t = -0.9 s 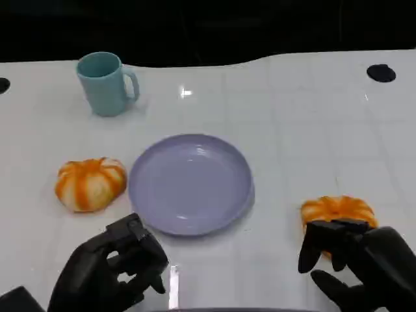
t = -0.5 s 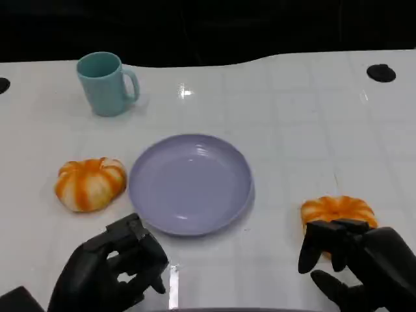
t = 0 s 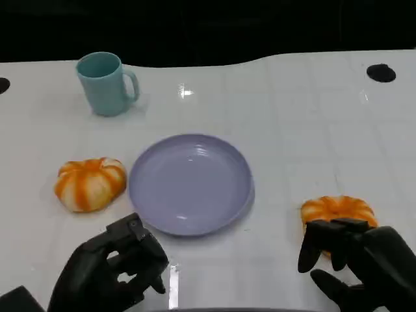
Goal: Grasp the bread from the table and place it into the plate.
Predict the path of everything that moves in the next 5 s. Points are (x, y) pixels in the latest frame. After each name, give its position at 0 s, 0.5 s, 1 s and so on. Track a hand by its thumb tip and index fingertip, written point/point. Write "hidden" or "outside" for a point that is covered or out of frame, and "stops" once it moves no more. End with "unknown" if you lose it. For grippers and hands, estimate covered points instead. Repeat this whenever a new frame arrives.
orange striped bread: (339, 228) (339, 228) (339, 228) (339, 228) (337, 228) (329, 221) (330, 200) (285, 185) (240, 170) (211, 165) (206, 177)
left black robot hand: (156, 271)/(165, 264) (156, 271)/(165, 264) (157, 269)/(166, 261) (158, 267)/(167, 260) (159, 267)/(168, 260) (159, 270)/(168, 263) (161, 270)/(170, 263) (164, 272)/(173, 265) (167, 274)/(177, 267) stops
right black robot hand: (312, 273)/(302, 270) (318, 265)/(293, 246) (335, 268)/(304, 213) (343, 268)/(311, 194) (339, 265)/(311, 199) (322, 248)/(304, 211) (322, 229)/(308, 196) (278, 212)/(264, 180) (233, 196)/(219, 165) (208, 188)/(192, 152) (211, 193)/(191, 144)

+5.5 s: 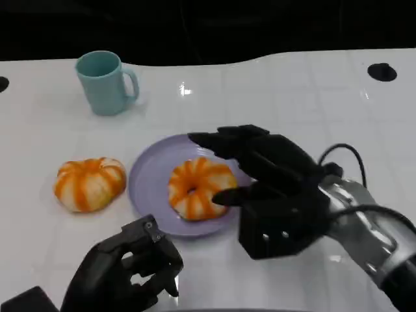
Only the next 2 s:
right black robot hand: (214, 199)/(189, 136) (256, 225)/(233, 184) (294, 250)/(279, 239) (308, 264)/(298, 262) (313, 270)/(305, 270)

